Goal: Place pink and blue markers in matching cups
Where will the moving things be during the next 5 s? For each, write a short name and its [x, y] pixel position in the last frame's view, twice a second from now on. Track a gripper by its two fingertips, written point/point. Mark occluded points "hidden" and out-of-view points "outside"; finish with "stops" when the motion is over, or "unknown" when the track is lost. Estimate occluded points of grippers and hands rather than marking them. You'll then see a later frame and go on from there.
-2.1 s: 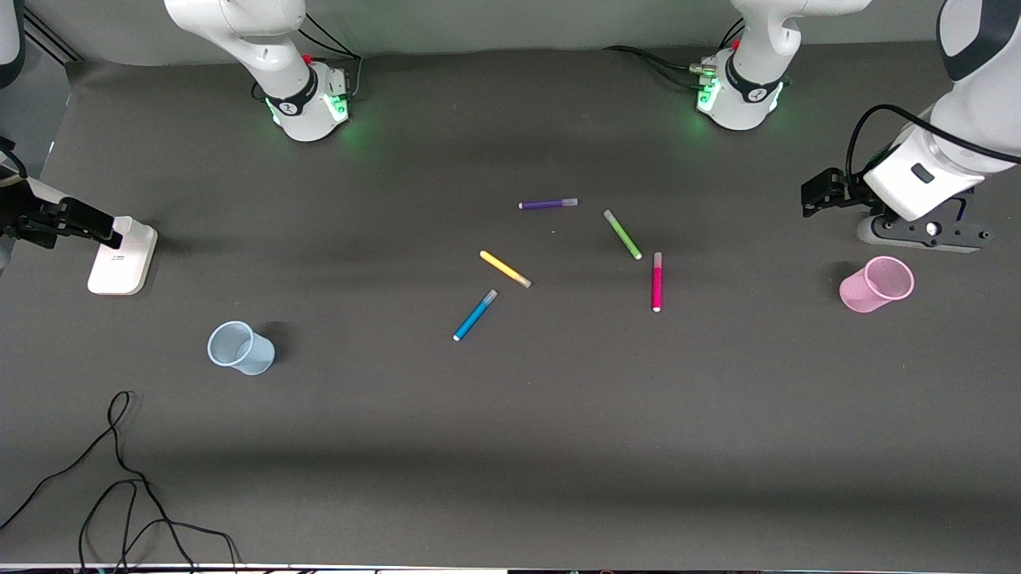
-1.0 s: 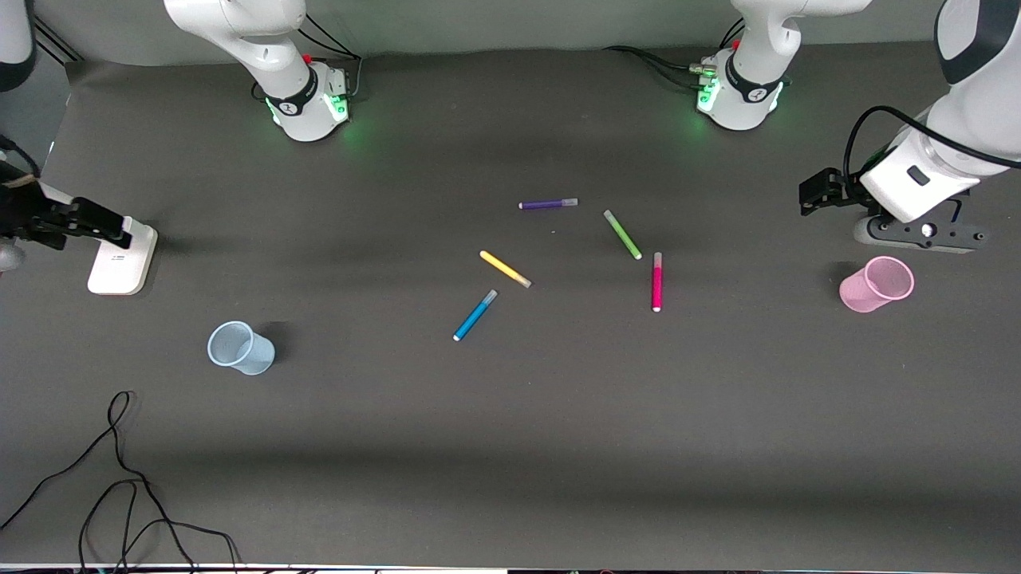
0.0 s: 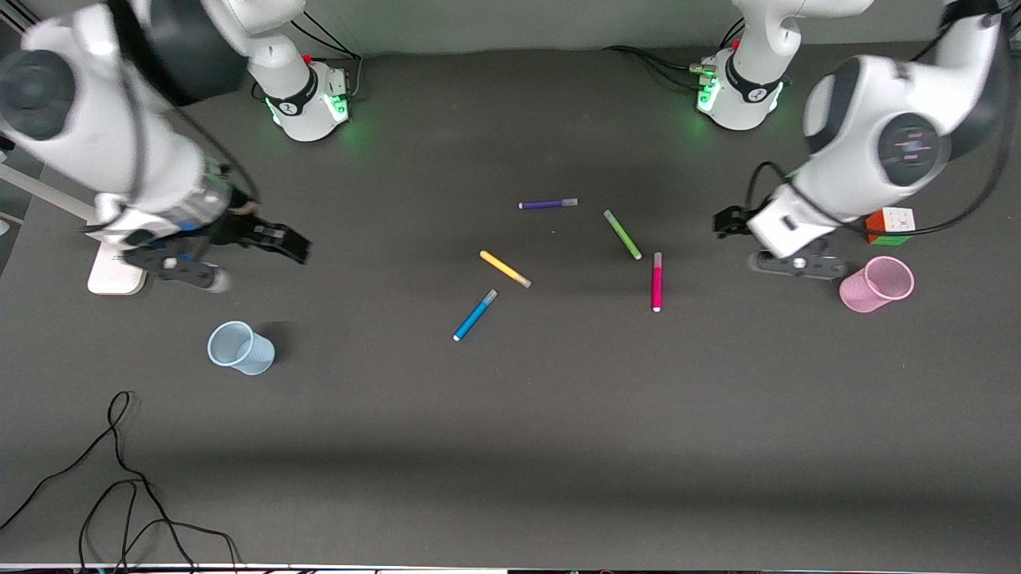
pink marker: [657, 282] [657, 282] hidden hidden hidden hidden hidden [791, 273] [843, 278] [879, 282] [877, 285]
blue marker: [474, 316] [474, 316] [474, 316] [474, 316] [474, 316] [474, 316] [474, 316] [473, 316] [473, 317] [464, 316] [423, 311]
robot's left gripper: [723, 232]/[772, 238] [656, 248]/[699, 253] [641, 264]/[677, 268] [635, 274]/[665, 278] [645, 279]/[655, 280] [650, 281]/[658, 282] [711, 269]/[719, 270] [816, 262]/[824, 267] [858, 269]/[865, 276] [881, 276]/[887, 284] [875, 284]/[880, 292]
robot's right gripper: [249, 243]/[301, 258] [362, 239]/[405, 266] [442, 244]/[479, 276] [461, 244]/[497, 275] [465, 266]/[497, 295] [467, 282]/[496, 309] [469, 291]/[496, 316] [476, 298]/[492, 314] [482, 304]/[487, 309] [476, 307]/[481, 312] [437, 293]/[444, 299]

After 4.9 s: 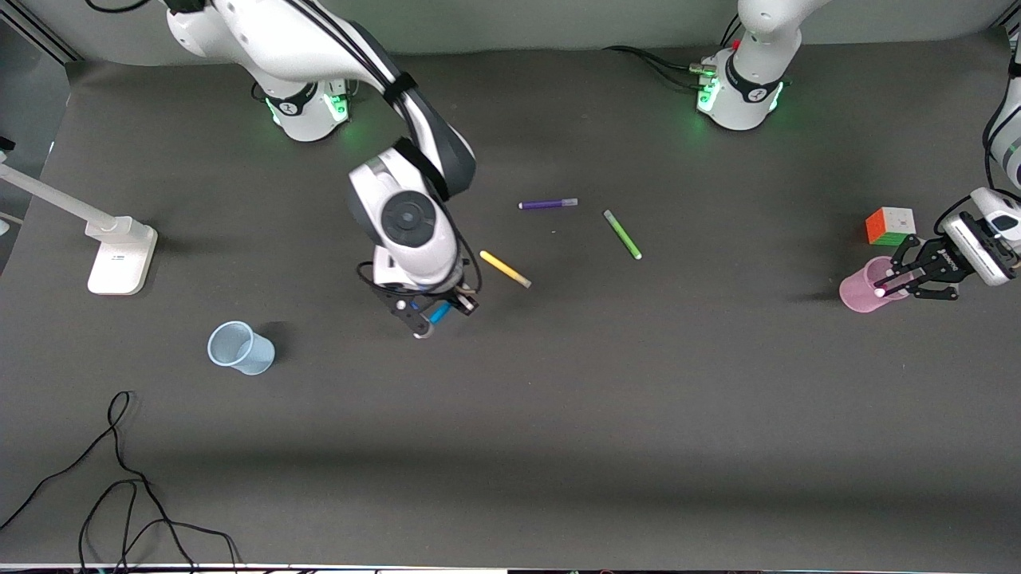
blue marker: [442, 312] [355, 305] [215, 307] [131, 305] [149, 304] [177, 302] [206, 301] [221, 314] [226, 319] [229, 323] [233, 327]
robot's left gripper: [877, 285]/[882, 293] [875, 280]/[880, 288] [871, 272]/[887, 295] [887, 279]/[906, 305] [908, 266]/[930, 289] [901, 253]/[923, 276] [901, 253]/[924, 276] [892, 244]/[916, 265] [892, 242]/[915, 263] [892, 242]/[915, 263] [887, 236]/[911, 254]
robot's right gripper: [450, 298]/[456, 303] [365, 283]/[373, 288] [212, 283]/[222, 284] [123, 278]/[134, 277] [141, 262]/[151, 261] [168, 268]/[177, 267] [200, 285]/[207, 284] [217, 300]/[223, 299] [220, 301]/[226, 300] stops

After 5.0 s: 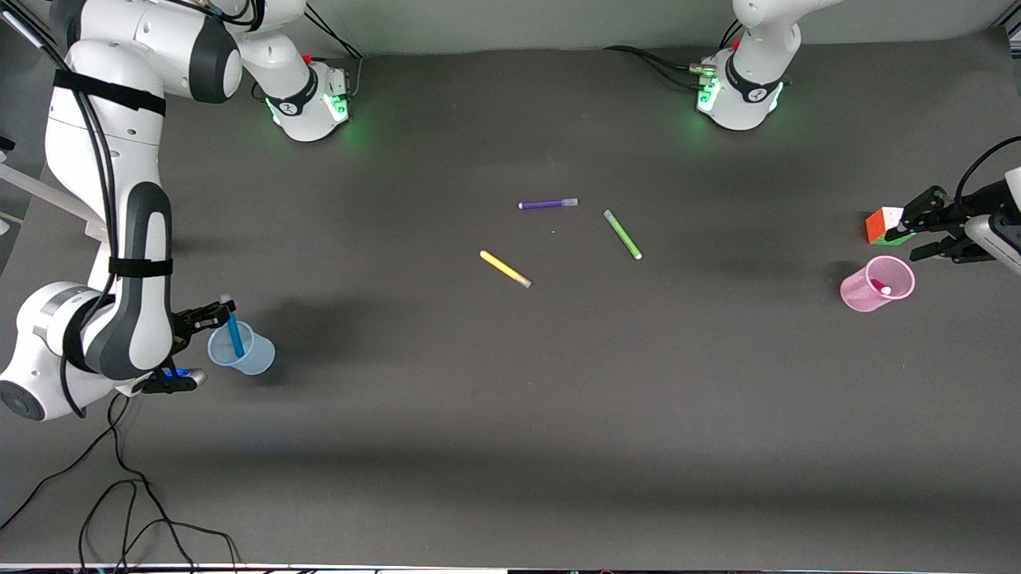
robot's left gripper: [887, 236]/[911, 254] [887, 234]/[911, 252] [887, 234]/[911, 252] [884, 230]/[913, 248] [841, 216]/[902, 237] [850, 221]/[912, 239] [850, 221]/[911, 239] [840, 223]/[902, 236] [824, 231]/[889, 239] [818, 213]/[882, 218] [814, 205]/[878, 210]
robot's right gripper: [220, 306]/[231, 304] [201, 312]/[238, 308] [167, 311]/[209, 310] [131, 287]/[183, 291] [115, 272]/[168, 276] [94, 255]/[147, 257] [74, 246]/[128, 248] [71, 245]/[127, 247] [76, 245]/[131, 246] [65, 244]/[124, 246] [65, 244]/[124, 246]

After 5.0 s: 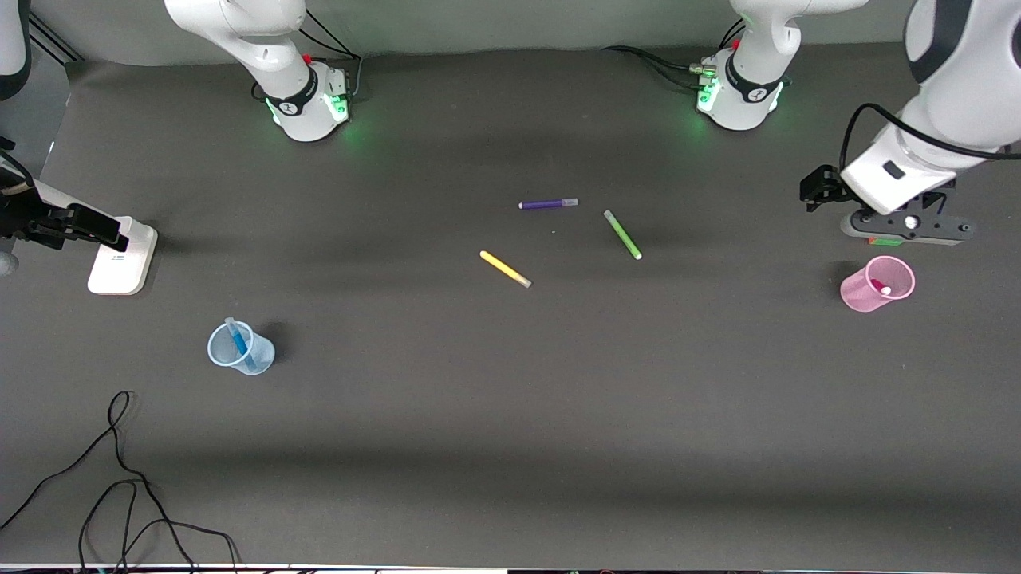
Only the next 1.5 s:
robot's left gripper: [812, 205]/[877, 211] [845, 214]/[914, 224] [842, 223]/[910, 234] [843, 224]/[910, 235]

